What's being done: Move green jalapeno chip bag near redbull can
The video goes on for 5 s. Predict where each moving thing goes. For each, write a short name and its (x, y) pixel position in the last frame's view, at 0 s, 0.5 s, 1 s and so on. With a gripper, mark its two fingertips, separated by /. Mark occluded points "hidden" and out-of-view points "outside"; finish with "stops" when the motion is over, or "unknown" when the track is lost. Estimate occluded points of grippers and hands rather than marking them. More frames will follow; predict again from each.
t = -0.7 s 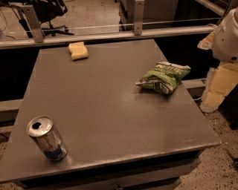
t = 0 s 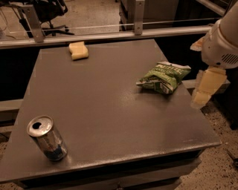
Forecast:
green jalapeno chip bag: (164, 78) (164, 78) (163, 77) (160, 76) (157, 77) (155, 76) (142, 81) (123, 90) (104, 102) (89, 112) (81, 120)
robot gripper with yellow fingers: (196, 106)/(191, 48) (176, 102)/(176, 51) (161, 96)/(163, 59) (152, 88)/(155, 68) (149, 82)/(152, 69) (148, 78)/(148, 67) (136, 85)/(135, 74) (119, 98)/(117, 85) (102, 112)/(98, 99) (88, 125)/(83, 111) (80, 134)/(75, 120)

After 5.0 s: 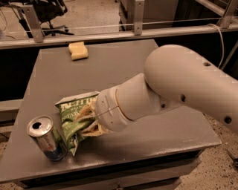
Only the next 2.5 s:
green jalapeno chip bag: (81, 120) (79, 121) (79, 122) (79, 124) stops
silver and blue redbull can: (47, 138) (46, 138) (45, 138) (43, 138) stops
robot gripper with yellow fingers: (80, 134)/(75, 120) (78, 136)/(74, 121) (87, 144)/(73, 110) (101, 155)/(73, 93) (120, 138)/(99, 66) (135, 118)/(125, 45)

